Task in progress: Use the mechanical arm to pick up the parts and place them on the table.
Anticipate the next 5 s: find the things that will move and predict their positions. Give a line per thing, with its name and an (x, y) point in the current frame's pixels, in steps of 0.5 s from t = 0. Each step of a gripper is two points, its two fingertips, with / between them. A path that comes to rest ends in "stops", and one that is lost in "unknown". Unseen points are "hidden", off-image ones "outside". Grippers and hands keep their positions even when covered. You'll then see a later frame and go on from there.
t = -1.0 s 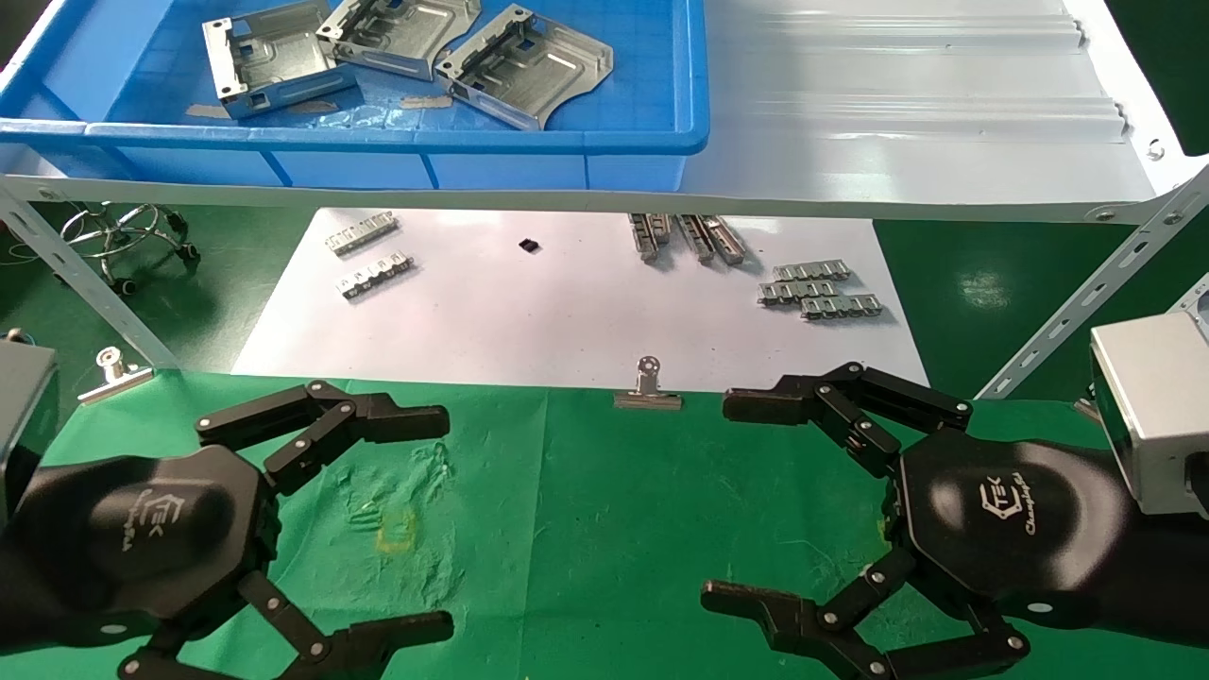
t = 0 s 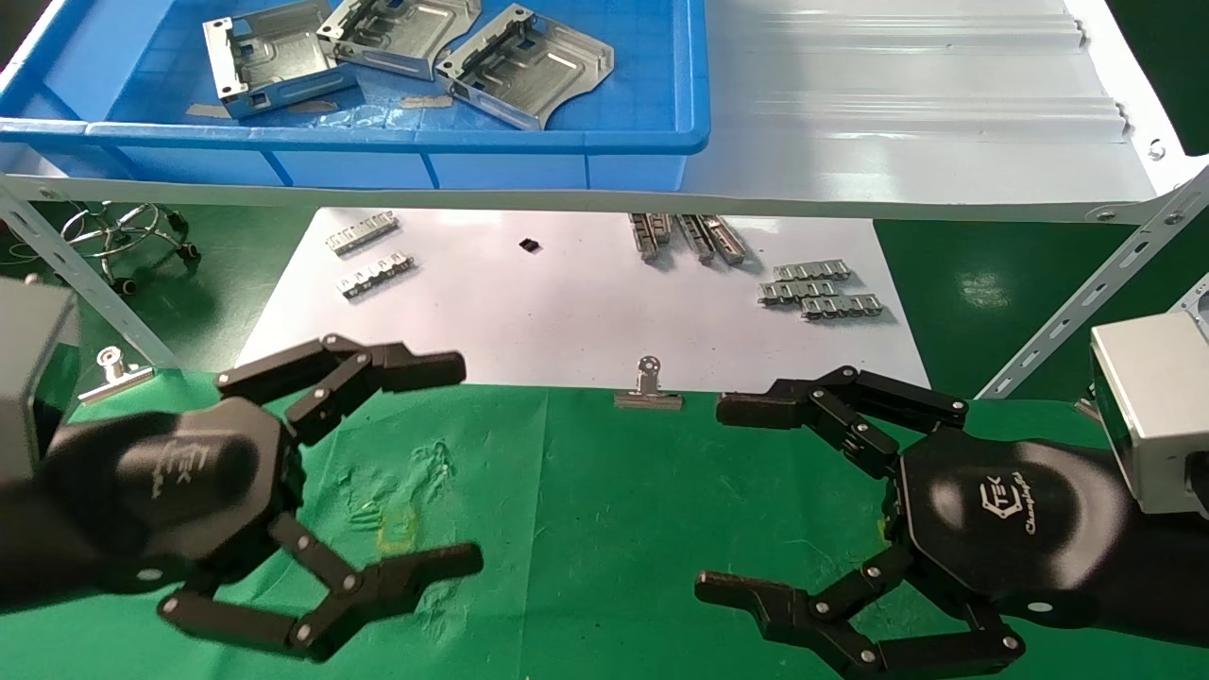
silver sheet-metal bracket: (525, 66) (525, 66) (525, 66) (525, 66) (525, 66) (525, 66) (518, 66) (510, 64) (503, 62) (465, 184) (412, 389)
left gripper: (463, 366)/(480, 557) (484, 115)/(552, 213) (518, 9)/(563, 19) (487, 4)/(529, 23) (486, 15)/(531, 49) (489, 20)/(527, 47) (493, 22)/(516, 39) (495, 16)/(509, 29) (495, 6)/(509, 18) (478, 111)/(488, 131) (454, 300)/(458, 331)
right gripper: (718, 408)/(697, 587) (695, 431)/(680, 548) (682, 465)/(676, 502) (682, 476)/(680, 491) stops

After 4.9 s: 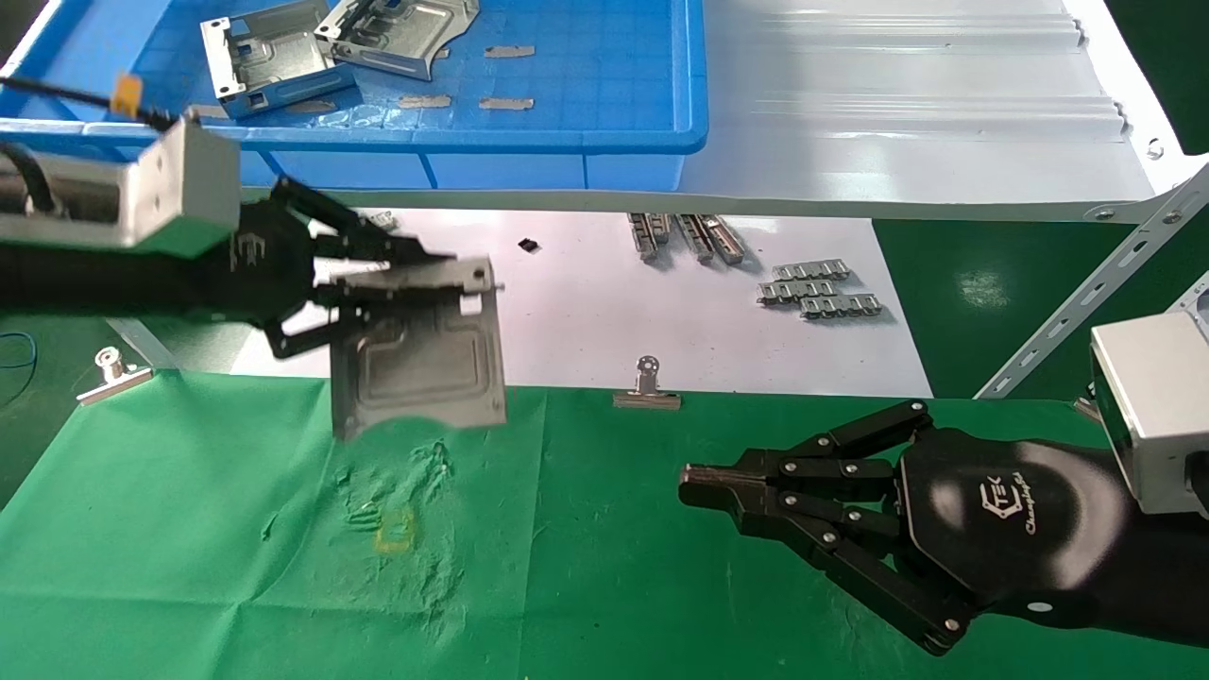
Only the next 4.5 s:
silver sheet-metal bracket: (417, 349) (392, 549) (386, 568) (388, 557) stops
left gripper: (455, 257)/(461, 289) (447, 471)/(445, 501) (435, 499)/(434, 524) (433, 487)/(433, 513) (429, 459)/(427, 512) (429, 423)/(429, 523) (453, 404)/(459, 529) (461, 391)/(474, 527) (455, 412)/(462, 589) (450, 433)/(450, 652)
right gripper: (682, 476)/(680, 491) (682, 476)/(680, 491) (682, 476)/(680, 491) (682, 476)/(680, 491) (682, 476)/(680, 491) (682, 476)/(680, 491) (686, 451)/(676, 518) (707, 419)/(686, 567) (716, 412)/(694, 580) (725, 404)/(703, 593)

